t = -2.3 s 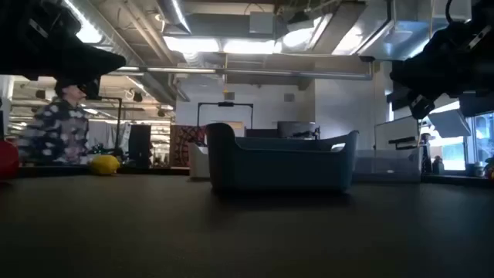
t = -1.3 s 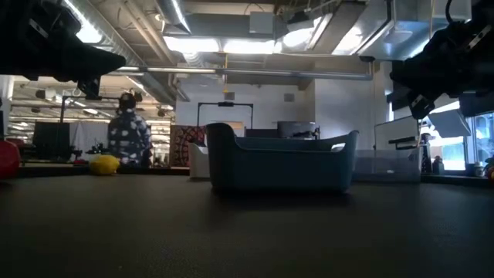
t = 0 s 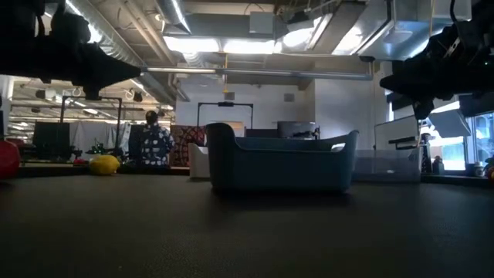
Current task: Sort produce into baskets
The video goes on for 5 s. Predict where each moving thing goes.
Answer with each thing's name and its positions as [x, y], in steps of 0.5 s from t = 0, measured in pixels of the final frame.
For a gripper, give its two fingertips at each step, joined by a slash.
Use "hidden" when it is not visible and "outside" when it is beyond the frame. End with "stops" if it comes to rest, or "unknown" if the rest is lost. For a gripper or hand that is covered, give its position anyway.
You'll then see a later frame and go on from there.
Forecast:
yellow lemon: [104, 164] [104, 164] [104, 164] [104, 164] [104, 164] [104, 164] [104, 164] [104, 164] [104, 164] [104, 164] [115, 156]
left gripper: [142, 70]/[140, 74] [142, 77]/[139, 81] [142, 85]/[138, 88] [144, 87]/[139, 90] [154, 72]/[149, 75] [161, 82]/[154, 83] [134, 119]/[128, 117] [116, 144]/[117, 142] [106, 162]/[111, 159] [103, 168]/[108, 164] [117, 160]/[119, 156]
right gripper: [380, 82]/[382, 86] [376, 75]/[378, 79] [373, 68]/[375, 71] [370, 63]/[372, 66] [369, 68]/[372, 71] [369, 70]/[371, 73] [369, 72]/[371, 75] [369, 73]/[371, 76] [369, 76]/[371, 79] [369, 79]/[371, 83] [369, 81]/[371, 85]

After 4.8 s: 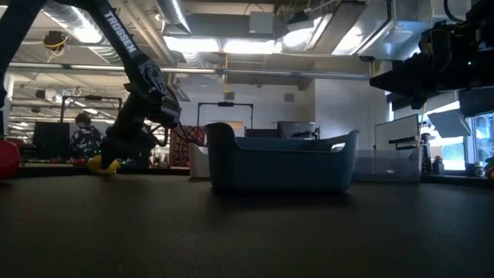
yellow lemon: [103, 164] [134, 143] [166, 121] [198, 104] [210, 102] [211, 137] hidden hidden hidden hidden hidden
left gripper: [103, 169]/[107, 164] [136, 146]/[136, 142] [169, 123]/[164, 120] [205, 101]/[193, 101] [215, 98]/[204, 99] [216, 134]/[205, 136] [218, 157]/[207, 158] [218, 160]/[206, 161] [222, 159]/[200, 161] [224, 140]/[205, 142] [230, 117]/[216, 120]

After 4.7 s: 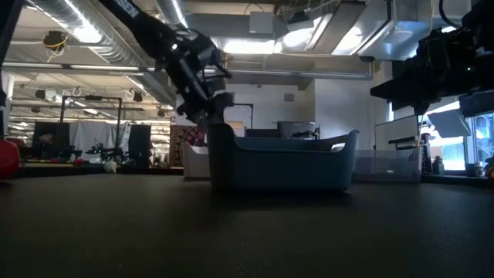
left gripper: [225, 132]/[208, 135] [233, 107]/[221, 110] [244, 102]/[233, 110] [247, 95]/[238, 106] [248, 95]/[239, 108] [248, 97]/[238, 110] stops
right gripper: [370, 90]/[372, 94] [370, 90]/[372, 93] [371, 91]/[374, 95] [383, 81]/[384, 97] [398, 73]/[410, 87] [443, 78]/[457, 78] [478, 100]/[486, 91] [491, 120]/[492, 108] [492, 132]/[492, 121] [492, 141]/[492, 132] [492, 151]/[492, 145]

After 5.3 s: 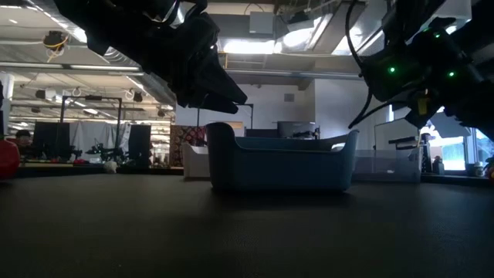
round red fruit: [492, 171] [492, 171] [492, 171] [492, 171] hidden hidden hidden [449, 141] [389, 123] [357, 127] [350, 147]
left gripper: [247, 100]/[238, 111] [247, 101]/[238, 111] [246, 101]/[238, 111] [246, 102]/[237, 112] [244, 104]/[236, 114] [242, 107]/[234, 116] [239, 97]/[232, 107] [235, 84]/[229, 96] [230, 71]/[225, 85] stops
right gripper: [492, 158]/[492, 154] [492, 158]/[492, 155] [492, 159]/[492, 156] [492, 161]/[492, 159] [492, 163]/[492, 162] [492, 166]/[492, 165] [476, 156]/[480, 153] [448, 141]/[455, 136] [393, 118]/[396, 114] [357, 123]/[366, 121] [347, 143]/[358, 141]

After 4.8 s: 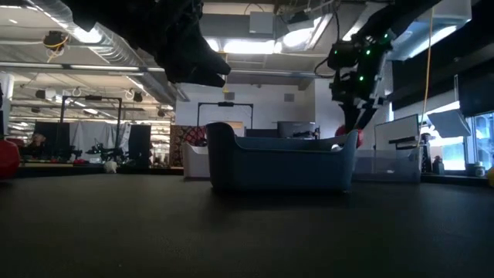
round red fruit: [349, 137] [350, 161] [349, 164] stops
right gripper: [347, 134]/[358, 132] [346, 157]/[359, 155] [343, 159]/[358, 157] [344, 153]/[361, 151] [365, 129]/[377, 129] [391, 111]/[399, 109] [425, 107]/[438, 103] [473, 128]/[486, 121] [492, 156]/[492, 149] [492, 174]/[492, 168] [460, 156]/[462, 149]

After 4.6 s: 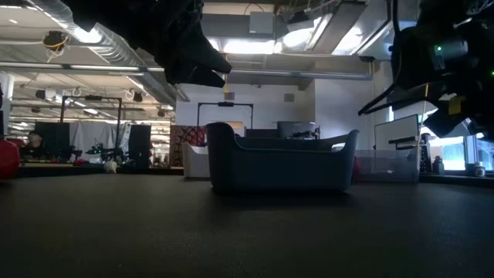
yellow lemon: hidden hidden hidden [355, 87] [289, 35] [266, 17] [255, 16] [255, 24] [251, 40] [237, 90] [222, 109]
left gripper: [232, 69]/[225, 85] [233, 67]/[227, 82] [234, 64]/[228, 79] [238, 51]/[233, 68] [245, 22]/[242, 46] [257, 11]/[252, 39] [258, 12]/[252, 35] [257, 22]/[252, 41] [254, 41]/[248, 55] [242, 93]/[232, 101] [225, 113]/[215, 117]
right gripper: [492, 178]/[492, 171] [451, 150]/[454, 144] [408, 122]/[414, 116] [355, 83]/[365, 80] [286, 25]/[304, 34] [262, 6]/[282, 21] [259, 2]/[278, 19] [305, 27]/[311, 41] [350, 64]/[350, 73] [389, 155]/[409, 147] [395, 173]/[440, 147]

